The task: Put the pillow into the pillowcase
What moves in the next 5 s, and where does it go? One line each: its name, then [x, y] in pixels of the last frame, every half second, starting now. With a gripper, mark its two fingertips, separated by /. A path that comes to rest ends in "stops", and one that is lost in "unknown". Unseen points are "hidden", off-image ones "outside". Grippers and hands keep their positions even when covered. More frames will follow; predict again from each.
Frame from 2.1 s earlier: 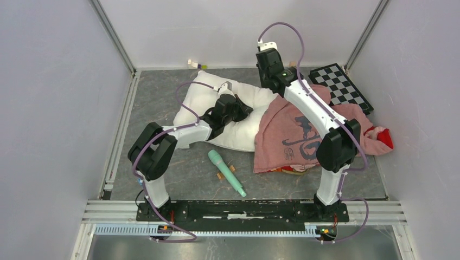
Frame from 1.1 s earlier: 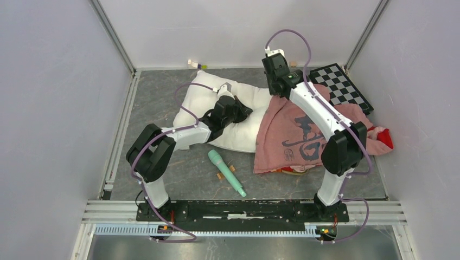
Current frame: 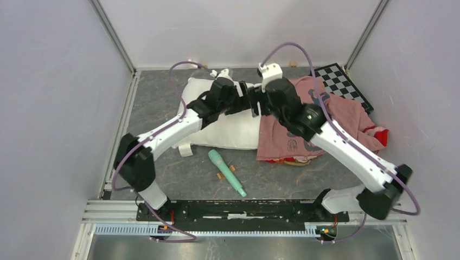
white pillow: [235, 114] [240, 113] [242, 111] [240, 112] [233, 114] [231, 107] [231, 106] [234, 106] [238, 105] stops
red and pink patterned pillowcase: [313, 124] [316, 117] [316, 116] [314, 117] [311, 123] [306, 117] [310, 121] [309, 120] [298, 105] stops
mint green microphone: [226, 172] [226, 172] [226, 172] [229, 174] [234, 179] stops
robot's left gripper: [240, 107]/[255, 102] [188, 131]/[208, 126] [192, 127]/[194, 126] [195, 103]/[196, 103] [195, 89]/[213, 84] [169, 111]/[186, 101] [181, 112]/[193, 104] [191, 111]/[191, 111] [202, 114]/[202, 114] stops
robot's right gripper: [251, 102]/[270, 96] [260, 164]/[278, 152] [270, 150]/[271, 149] [257, 74]/[257, 74] [267, 79]/[267, 79] [264, 53]/[284, 50] [271, 112]/[286, 108] [285, 104]/[285, 104] [230, 102]/[230, 102] [258, 122]/[276, 114] [273, 145]/[293, 141]

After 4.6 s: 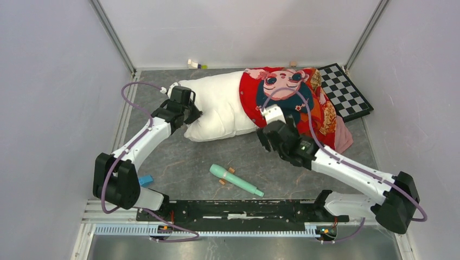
white pillow: [239, 103] [239, 103] [239, 102] [237, 101] [234, 95] [234, 91] [234, 91] [233, 93] stops
red and pink patterned pillowcase: [295, 103] [295, 103] [298, 99] [305, 109] [305, 111] [306, 108] [306, 107] [305, 105] [304, 102] stops
robot's left gripper: [201, 114]/[201, 114] [201, 114]/[201, 114] [202, 110]/[202, 110] [206, 88]/[209, 87] [179, 82]/[200, 73] [194, 91]/[212, 86] [203, 86]/[203, 86] [193, 97]/[193, 97] stops
robot's right gripper: [267, 140]/[286, 131] [271, 144]/[291, 141] [267, 111]/[267, 111] [246, 74]/[246, 74] [254, 68]/[254, 68] [251, 66]/[251, 66] [255, 65]/[275, 59] [266, 129]/[286, 122] [263, 128]/[279, 124] [285, 105]/[285, 105] [330, 65]/[340, 66]

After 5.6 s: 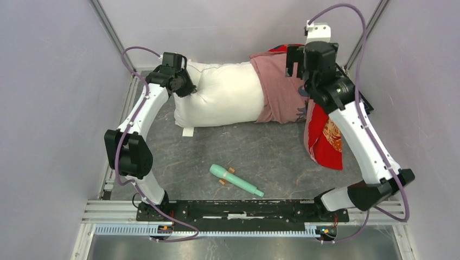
white pillow: [231, 93] [231, 93] [231, 94] [232, 100] [233, 97] [233, 90] [233, 88] [235, 89] [237, 92] [236, 100] [232, 106]
red and pink patterned pillowcase: [302, 100] [301, 96] [298, 92] [294, 89] [297, 95] [294, 94] [293, 93] [293, 93] [294, 91] [293, 92] [292, 95]
robot's left gripper: [195, 92]/[195, 92] [195, 91]/[195, 91] [198, 90]/[198, 90] [204, 91]/[204, 91] [185, 93]/[203, 84] [185, 119]/[202, 110] [181, 117]/[198, 108] [188, 113]/[198, 107] [217, 111]/[217, 111] [204, 126]/[204, 126] [199, 130]/[200, 129]
robot's right gripper: [292, 63]/[319, 62] [261, 108]/[282, 103] [266, 83]/[266, 83] [243, 98]/[243, 98] [245, 95]/[253, 91] [251, 115]/[272, 107] [247, 123]/[266, 116] [257, 110]/[257, 110] [224, 99]/[224, 99] [240, 85]/[254, 79] [227, 85]/[243, 77]

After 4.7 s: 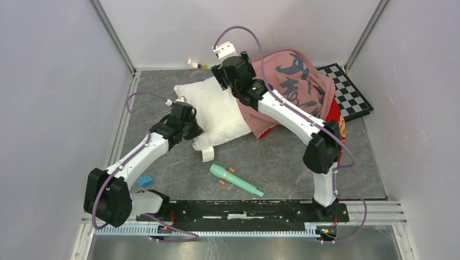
white pillow: [233, 105] [232, 107] [233, 110] [233, 110] [233, 109] [234, 107] [236, 107] [237, 106] [236, 106] [236, 106] [241, 112]
red and pink patterned pillowcase: [291, 94] [292, 95] [293, 96] [293, 96] [293, 96] [293, 96] [293, 95] [293, 94] [292, 93] [292, 93] [298, 103]
robot's left gripper: [201, 131]/[201, 131] [187, 130]/[203, 120] [188, 110]/[202, 98] [198, 109]/[198, 109] [198, 109]/[198, 109] [202, 106]/[202, 106] [204, 102]/[204, 102] [205, 100]/[205, 100] [202, 101]/[205, 98] [181, 109]/[200, 102] [206, 125]/[209, 124]
robot's right gripper: [226, 76]/[245, 67] [231, 86]/[247, 79] [232, 92]/[246, 85] [226, 73]/[244, 65] [236, 78]/[249, 72] [233, 69]/[233, 69] [222, 75]/[225, 74] [248, 115]/[266, 106] [261, 137]/[279, 130] [270, 128]/[274, 127] [266, 112]/[266, 112]

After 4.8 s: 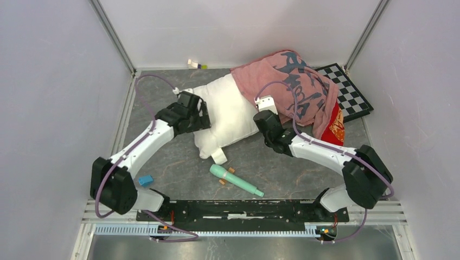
white pillow: [237, 108] [245, 117] [250, 126] [246, 129] [249, 130] [250, 129] stops
red and pink patterned pillowcase: [292, 93] [307, 115] [317, 125] [313, 105] [313, 102] [313, 102] [313, 102] [313, 101] [309, 101] stops
mint green microphone: [236, 180] [236, 180] [236, 180] [243, 197] stops
robot's left gripper: [189, 129]/[208, 125] [216, 107]/[216, 107] [221, 107]/[222, 107] [191, 94]/[211, 88] [207, 129]/[224, 122] [216, 120]/[218, 119] [215, 119]/[217, 118] [214, 114]/[216, 113] [211, 110]/[212, 109] [199, 115]/[215, 106] [205, 138]/[223, 133]
robot's right gripper: [272, 123]/[272, 123] [253, 92]/[253, 92] [254, 70]/[254, 70] [244, 81]/[244, 81] [242, 76]/[250, 73] [251, 91]/[269, 83] [266, 94]/[269, 93] [234, 106]/[234, 106] [256, 116]/[277, 107] [265, 139]/[284, 131] [273, 132]/[278, 129]

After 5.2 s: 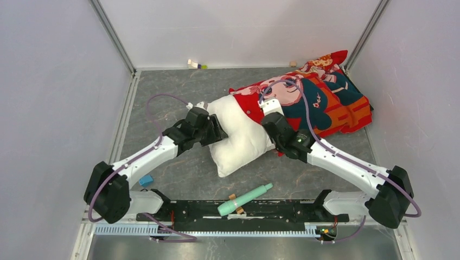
white pillow: [249, 127] [256, 123] [256, 124] [250, 121] [245, 118] [243, 117] [241, 117] [239, 118] [238, 119] [237, 115] [240, 116]
red and pink patterned pillowcase: [308, 101] [310, 91] [311, 83] [303, 78] [297, 78] [292, 74] [291, 74] [281, 77] stops
robot's left gripper: [217, 140]/[227, 136] [234, 126]/[234, 126] [231, 120]/[249, 117] [214, 117]/[235, 116] [213, 109]/[213, 109] [211, 111]/[211, 111] [209, 110]/[210, 110] [208, 110]/[208, 110] [201, 105]/[213, 96] [182, 113]/[199, 103] [212, 136]/[226, 127]
robot's right gripper: [275, 128]/[275, 128] [248, 118]/[248, 118] [248, 73]/[248, 73] [235, 83]/[235, 83] [225, 90]/[228, 89] [242, 84]/[262, 74] [257, 88]/[267, 84] [228, 91]/[228, 91] [233, 95]/[241, 90] [245, 119]/[264, 107] [248, 124]/[263, 114]

